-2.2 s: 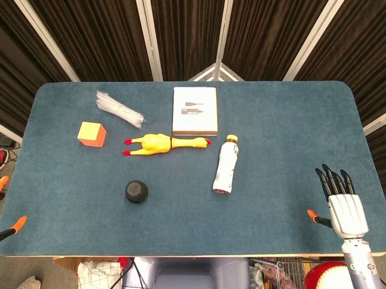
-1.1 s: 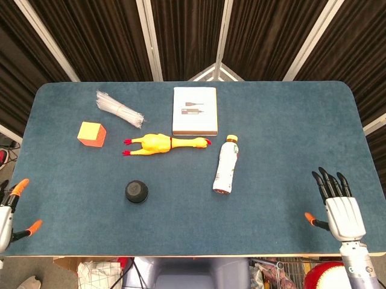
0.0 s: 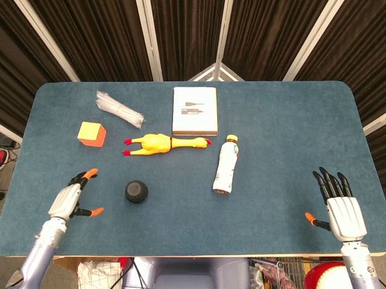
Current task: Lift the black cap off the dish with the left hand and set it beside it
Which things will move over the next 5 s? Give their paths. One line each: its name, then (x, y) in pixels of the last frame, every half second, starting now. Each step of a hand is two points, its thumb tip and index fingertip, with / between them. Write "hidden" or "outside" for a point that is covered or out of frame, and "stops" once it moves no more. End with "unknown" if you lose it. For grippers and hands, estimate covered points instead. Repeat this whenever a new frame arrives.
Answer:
black cap: (136, 191) (136, 191) (136, 191) (136, 191) (136, 191) (135, 191) (135, 190) (127, 182) (93, 176) (94, 174) (128, 173)
black dish with white dice: (138, 193) (138, 193) (138, 193) (138, 193) (138, 193) (137, 193) (136, 191) (128, 184) (94, 177) (96, 175) (129, 173)
left robot hand: (103, 209)/(97, 170) (121, 210)/(116, 172) (132, 206)/(127, 169) (138, 209)/(133, 172) (139, 208)/(136, 171) (139, 206)/(134, 169) (139, 203)/(134, 167) (132, 197)/(126, 160) (99, 192)/(91, 153) (100, 190)/(94, 152) (133, 189)/(130, 154)

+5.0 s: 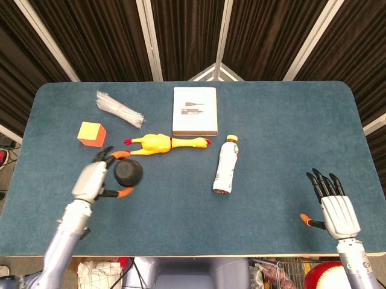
black cap: (128, 173) (74, 171) (114, 180) (81, 175) (102, 179) (84, 184) (72, 178) (78, 185) (73, 182) (86, 178) (106, 176)
black dish with white dice: (129, 173) (77, 171) (116, 181) (84, 175) (105, 180) (87, 184) (76, 178) (81, 185) (76, 183) (89, 179) (108, 178)
left robot hand: (133, 189)/(130, 154) (83, 187)/(75, 152) (120, 196)/(117, 163) (91, 191)/(84, 156) (110, 196)/(106, 161) (92, 199)/(87, 167) (83, 194)/(76, 160) (87, 201)/(82, 168) (82, 196)/(75, 168) (93, 191)/(87, 165) (112, 189)/(106, 164)
right robot hand: (301, 214)/(307, 173) (299, 216)/(305, 174) (300, 216)/(305, 174) (298, 217)/(302, 175) (296, 218)/(299, 176) (295, 218)/(297, 177) stops

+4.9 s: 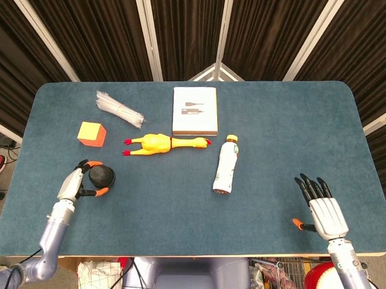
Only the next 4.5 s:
black cap: (101, 176) (123, 177) (128, 178) (128, 178) (128, 175) (131, 171) (157, 176) (160, 179) stops
black dish with white dice: (104, 178) (124, 179) (130, 178) stops
left robot hand: (108, 189)/(102, 164) (128, 190)/(124, 163) (133, 195)/(130, 162) (131, 190)/(127, 157) (130, 185)/(125, 156) (133, 180)/(128, 151) (158, 186)/(155, 157) (162, 192)/(160, 158) (141, 189)/(136, 150) (64, 202)/(51, 163)
right robot hand: (293, 219)/(295, 178) (294, 219)/(296, 177) (294, 219)/(296, 178) (294, 219)/(296, 178) (294, 220)/(296, 178) (294, 220)/(296, 178) (296, 219)/(299, 178) (296, 219)/(298, 178) (295, 219)/(298, 177) (299, 216)/(303, 175)

